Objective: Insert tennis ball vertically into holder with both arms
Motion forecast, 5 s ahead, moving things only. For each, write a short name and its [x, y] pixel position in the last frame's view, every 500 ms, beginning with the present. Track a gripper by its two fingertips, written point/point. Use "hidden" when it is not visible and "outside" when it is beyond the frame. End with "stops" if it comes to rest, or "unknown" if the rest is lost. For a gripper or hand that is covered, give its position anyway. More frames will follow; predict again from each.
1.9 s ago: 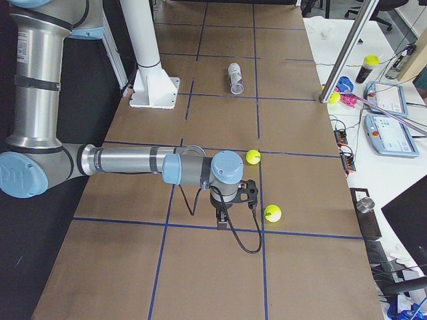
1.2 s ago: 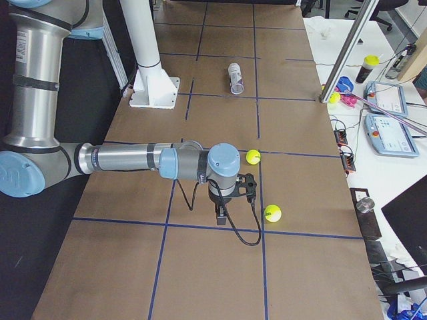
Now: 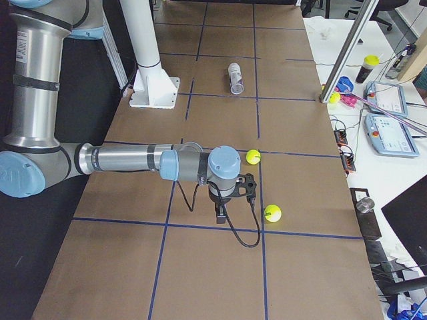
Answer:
robot's left gripper: outside/[238, 2] [248, 14]/[240, 18] [248, 33]/[237, 36] [246, 46]/[233, 51] [241, 56]/[227, 59] [243, 66]/[229, 68] [245, 72]/[230, 74] [242, 78]/[227, 79] [244, 81]/[230, 83] [244, 84]/[230, 86] [243, 86]/[230, 88]

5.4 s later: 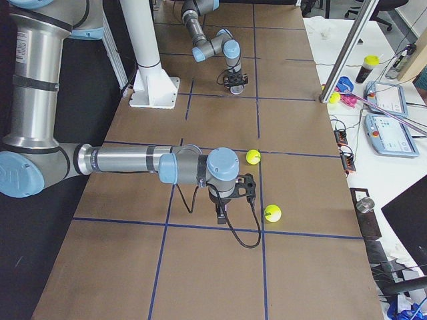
clear tennis ball can: [236, 79] [240, 77] [246, 73] [252, 69] [249, 71] [247, 74] [244, 76] stops
robot's left gripper: [243, 88]/[231, 90] [246, 85]/[236, 87] [256, 75]/[246, 80] [263, 64]/[254, 69] [263, 56]/[255, 60] [258, 62]/[250, 66] [253, 66]/[245, 70] stops
robot's right gripper: [219, 195]/[221, 218] [219, 194]/[221, 218] [222, 188]/[225, 211] [229, 178]/[235, 200] [250, 154]/[257, 174] [262, 139]/[268, 157] [261, 135]/[266, 151] [253, 142]/[256, 158] [251, 144]/[255, 158] [250, 147]/[255, 161] [250, 152]/[255, 165]

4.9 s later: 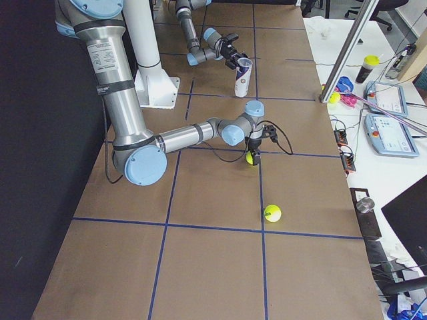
yellow tennis ball: [253, 157] [253, 127] [253, 97] [253, 72] [249, 62] [246, 52] [245, 52] [244, 59] [242, 71] [239, 86] [238, 93]
robot's right gripper: [250, 151]/[255, 164] [253, 152]/[256, 161] [255, 109]/[257, 119] [253, 63]/[252, 75] [248, 47]/[246, 59] [247, 48]/[245, 59] [246, 50]/[245, 61] [246, 49]/[244, 63] [248, 50]/[246, 65] [257, 66]/[256, 83] [267, 111]/[270, 126]

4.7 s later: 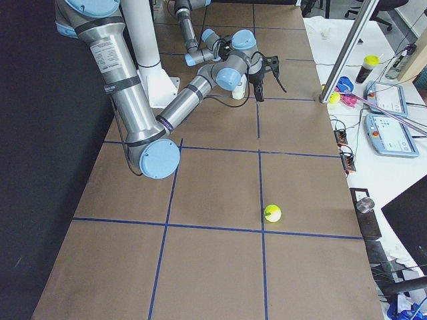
yellow tennis ball: [272, 213] [272, 213] [272, 213] [272, 213] [273, 209] [277, 194] [280, 179] [278, 151] [255, 81] [249, 69] [245, 66]
robot's right gripper: [261, 85]/[262, 100] [274, 138]/[279, 154] [278, 183]/[286, 200] [275, 200]/[283, 217] [270, 203]/[280, 219] [269, 206]/[278, 221] [272, 205]/[279, 216] [278, 143]/[283, 154] [255, 74]/[255, 85] [245, 52]/[243, 63] [247, 49]/[244, 59]

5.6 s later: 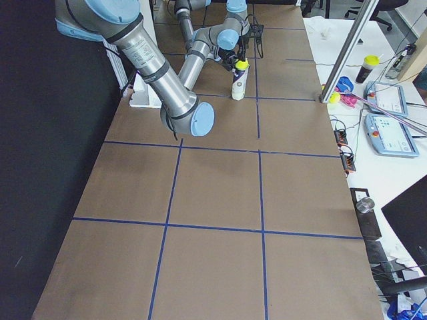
yellow tennis ball: [242, 63] [240, 76] [239, 85] hidden hidden hidden hidden hidden [239, 85] stops
robot's left gripper: [249, 68]/[240, 73] [249, 68]/[240, 73] [249, 67]/[239, 73] [249, 64]/[238, 69] [249, 50]/[237, 55] [256, 40]/[246, 45] [268, 37]/[262, 44] [267, 35]/[262, 43] [261, 18]/[260, 24] [249, 2]/[248, 8] outside
robot's right gripper: [246, 49]/[244, 61] [247, 47]/[244, 62] [255, 48]/[251, 63] [263, 60]/[260, 76] [270, 79]/[269, 96] [273, 108]/[275, 126] [275, 134]/[280, 152] [270, 167]/[274, 188] [254, 189]/[255, 211] [245, 196]/[246, 219] [240, 201]/[241, 223]

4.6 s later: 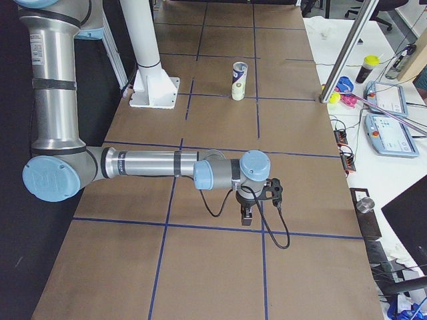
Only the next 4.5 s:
robot's left gripper: outside/[247, 5] outside outside outside stops
robot's right gripper: [244, 197]/[245, 220] [239, 201]/[240, 224] [235, 203]/[236, 226] [234, 203]/[237, 226] [234, 204]/[237, 226] [235, 195]/[238, 217] [231, 194]/[234, 216] stops

